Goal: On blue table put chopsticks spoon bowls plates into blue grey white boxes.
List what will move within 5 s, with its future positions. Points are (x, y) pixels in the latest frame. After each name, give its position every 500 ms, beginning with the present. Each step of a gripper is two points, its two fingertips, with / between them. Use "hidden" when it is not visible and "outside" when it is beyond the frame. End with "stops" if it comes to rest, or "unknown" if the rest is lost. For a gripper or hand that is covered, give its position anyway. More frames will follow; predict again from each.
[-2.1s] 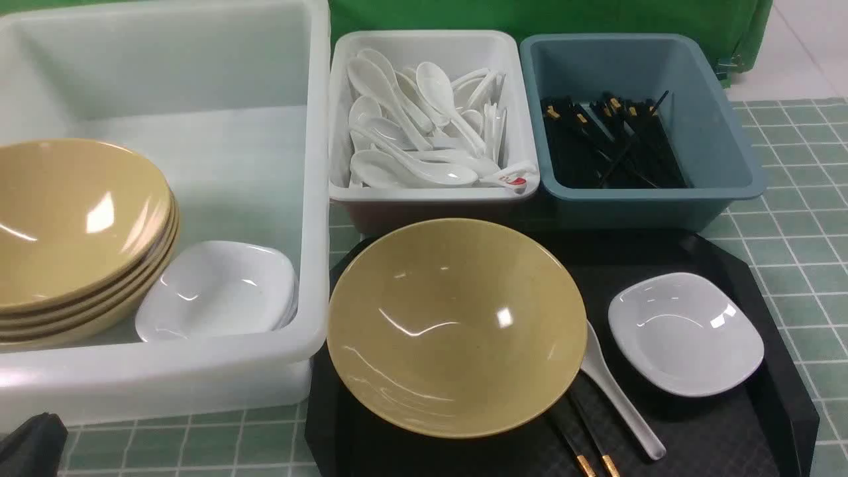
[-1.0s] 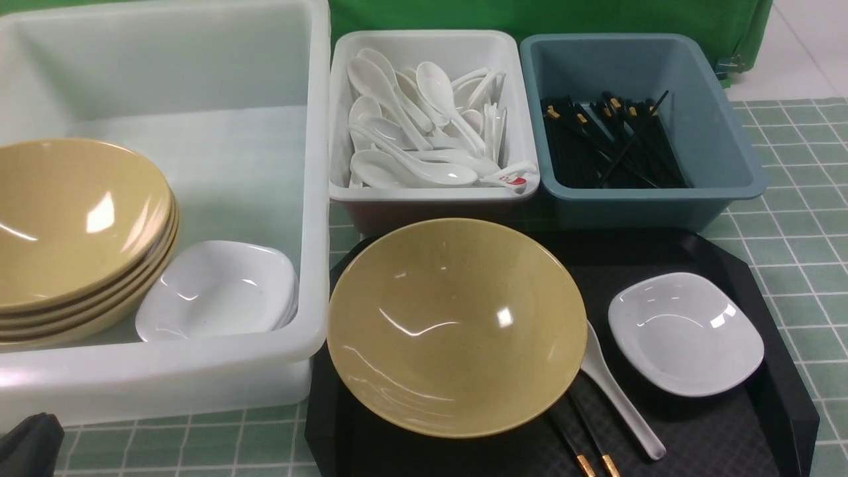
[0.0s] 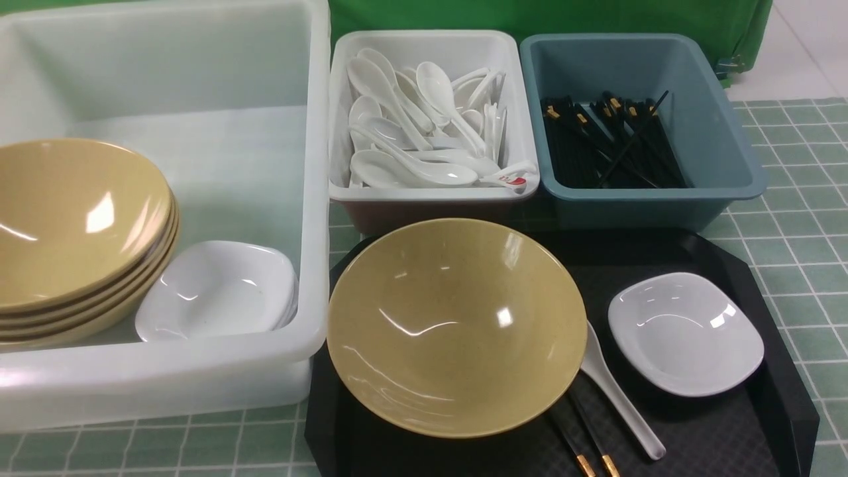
large tan bowl: (457, 327) (457, 327) (457, 327) (457, 328) (458, 331) (470, 334) (470, 334) (483, 334) (514, 335) (366, 103) (80, 139)
white soup spoon: (607, 379) (607, 379) (607, 379) (607, 379) (607, 379) (607, 379) (607, 379) (603, 378) (592, 375) (587, 372) (586, 372)
black chopstick with gold band: (534, 388) (534, 388) (534, 388) (534, 388) (534, 388) (537, 388) (537, 388) (545, 386) (564, 379) stops
robot's left gripper: outside outside (158, 142)/(158, 142) (441, 219)/(441, 220) (494, 347)/(494, 348) (598, 298)/(599, 298) (406, 214)/(435, 239) (423, 257)/(453, 281) (443, 248)/(447, 251) outside outside
robot's right gripper: outside outside outside (803, 433)/(806, 430) (796, 419)/(800, 416) stops

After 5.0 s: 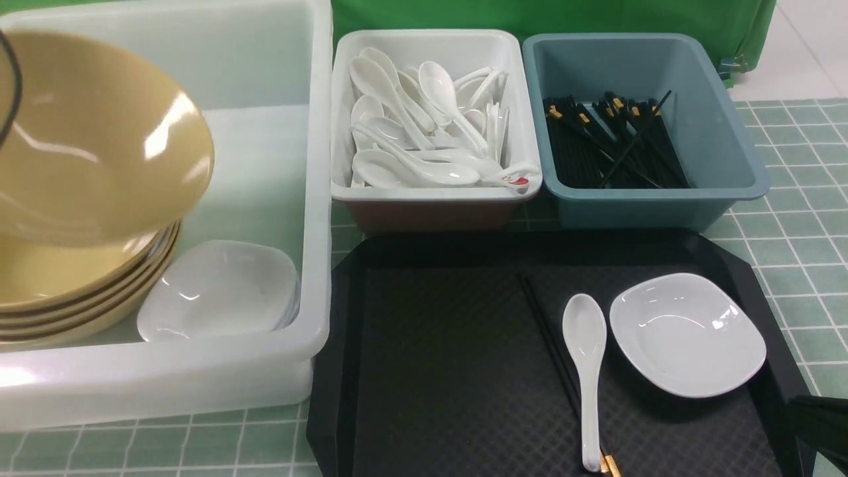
large tan bowl: (80, 139) (57, 180) (40, 213) stops
small white dish: (686, 334) (686, 334) (685, 335) (681, 341) (676, 347) (682, 335) (679, 332) (671, 328) (651, 293) (507, 218) (222, 219)
robot's left gripper: outside outside outside (153, 343)/(154, 343) (141, 385)/(141, 385) (89, 355)/(89, 355) (47, 334)/(48, 334) (50, 336)/(50, 336) (50, 336)/(50, 336) (46, 333)/(47, 333) (42, 329)/(42, 329)
robot's right gripper: (795, 417)/(801, 412) (793, 418)/(800, 413) (753, 427)/(786, 413) (679, 348)/(713, 342) (641, 306)/(683, 292) (662, 340)/(695, 332) (661, 282)/(696, 268) (659, 309)/(695, 288) (693, 281)/(704, 275) (607, 96)/(613, 94) (261, 188)/(268, 183)

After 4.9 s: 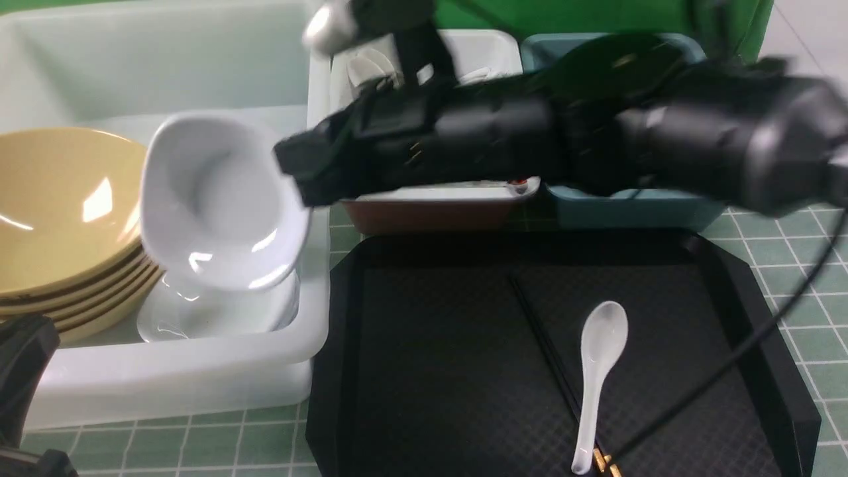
small white dish: (224, 201) (216, 291) stops
white soup spoon: (598, 378) (590, 376) (587, 376) (552, 274) (473, 74) (425, 92) stops
black chopstick with gold band: (558, 379) (560, 379) (560, 379) (566, 386) (578, 401) (578, 401) (577, 401) (576, 397) (582, 386) (592, 288) (611, 141)
black chopstick with gold band: (564, 379) (564, 379) (564, 379) (578, 370) (604, 352) (604, 352) (604, 352) (604, 352) (601, 350) (591, 315) (591, 315)
robot's right gripper: (280, 153)/(288, 149) (297, 204)/(327, 172) (599, 343)/(638, 325) (585, 332)/(592, 327) outside (563, 176)/(591, 154) (650, 386)/(664, 357) (631, 395)/(639, 372) (605, 400)/(607, 374) (581, 357)/(582, 350) (615, 75)/(628, 66)

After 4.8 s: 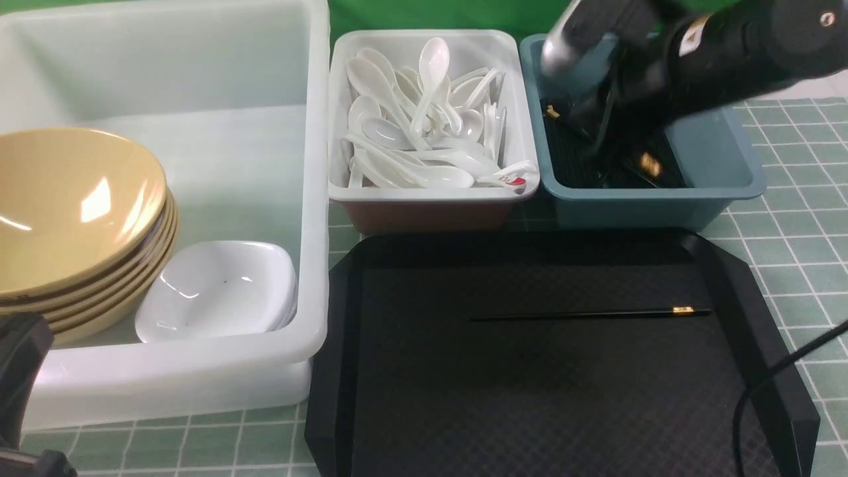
black chopstick with gold band: (591, 315) (591, 315) (588, 321) (590, 275) (598, 192) (603, 142) stops
robot's left gripper: (37, 327)/(37, 328) (37, 327)/(37, 328) (37, 328)/(37, 328) (37, 328)/(37, 328) (33, 328)/(34, 328) (34, 329)/(34, 329) (34, 329)/(34, 329) (35, 330)/(35, 330) (35, 331)/(36, 331) (36, 331)/(36, 331) (57, 409)/(57, 409)
robot's right gripper: (584, 113)/(588, 107) (606, 205)/(627, 181) (593, 326)/(597, 307) (554, 252)/(555, 246) (592, 106)/(620, 95) (775, 33)/(779, 29) (830, 367)/(834, 365) outside outside stops

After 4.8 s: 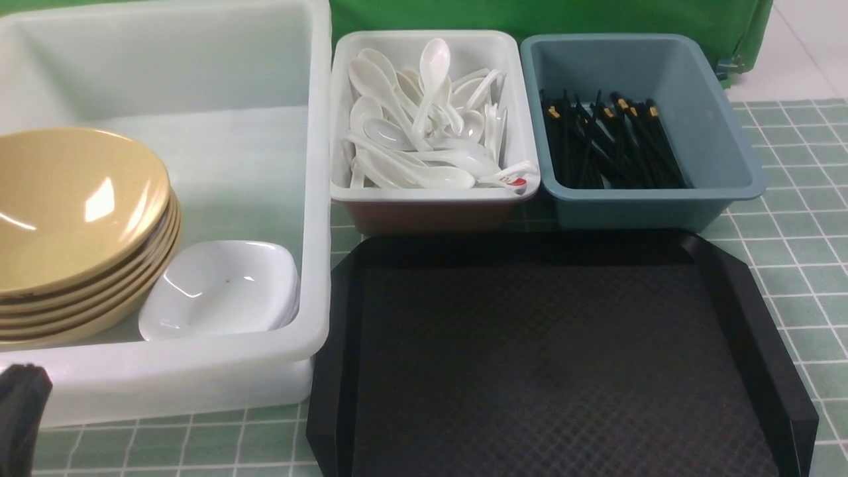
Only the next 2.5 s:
robot's left gripper: (36, 378)/(37, 378) (77, 431)/(77, 431) stops

